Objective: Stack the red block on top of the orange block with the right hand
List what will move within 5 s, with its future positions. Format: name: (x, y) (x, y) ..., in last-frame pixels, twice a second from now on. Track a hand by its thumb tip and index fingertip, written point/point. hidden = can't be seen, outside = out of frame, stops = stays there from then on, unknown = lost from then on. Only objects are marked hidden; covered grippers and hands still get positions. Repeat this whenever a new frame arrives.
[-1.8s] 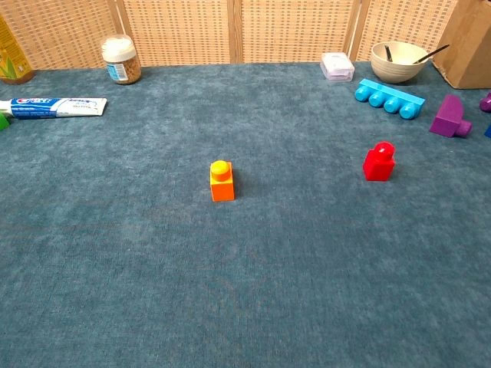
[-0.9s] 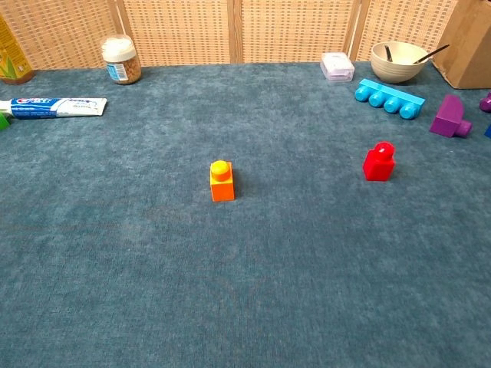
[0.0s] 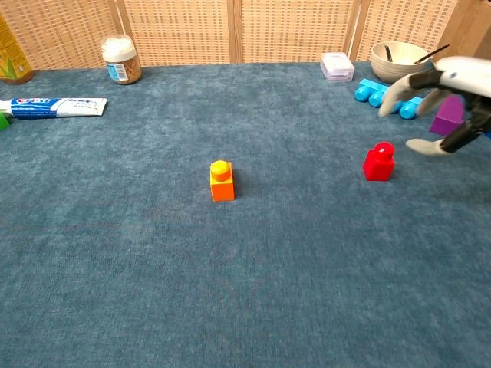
red block: (379, 163) (379, 163) (379, 163) (380, 164) (381, 163) (373, 153) (341, 140) (303, 131) (262, 135) (219, 135) (205, 126)
five-fingered robot hand: (407, 143)/(381, 115) (388, 158)/(360, 125) (388, 169)/(360, 136) (390, 175)/(367, 150) (387, 174)/(370, 156) (377, 164)/(362, 147) (345, 151)/(330, 134) (307, 142)/(293, 124) (266, 146)/(251, 129) (225, 147)/(207, 129) (212, 138)/(192, 120)

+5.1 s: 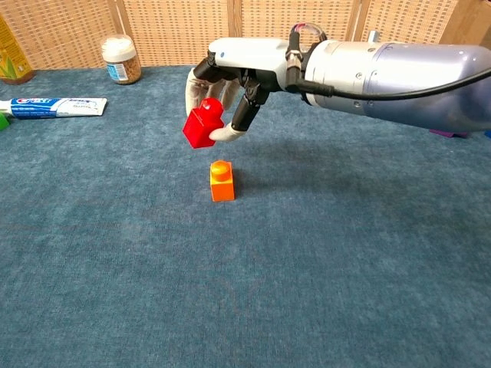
red block: (203, 124) (207, 136) (221, 146) (228, 152) (227, 151) (226, 154) (226, 155) (229, 156) (232, 156) (227, 158) (222, 159)
five-fingered robot hand: (210, 136)/(190, 118) (216, 149)/(193, 130) (230, 158)/(207, 141) (238, 162)/(214, 146) (236, 163)/(213, 147) (236, 165)/(212, 150) (236, 165)/(213, 152) (239, 167)/(216, 153) (243, 165)/(220, 153) (245, 158)/(212, 139) (259, 134)/(221, 107)

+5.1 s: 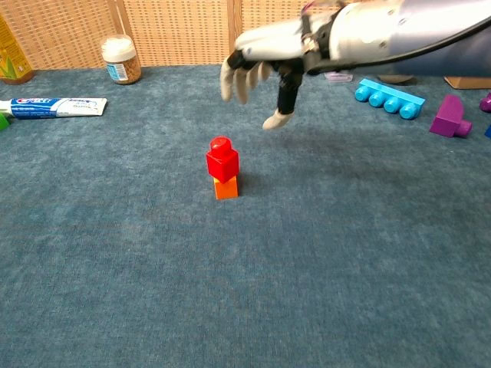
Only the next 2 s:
five-fingered robot hand: (264, 127)/(226, 100) (310, 70)/(293, 47) (413, 48)/(400, 20) outside outside

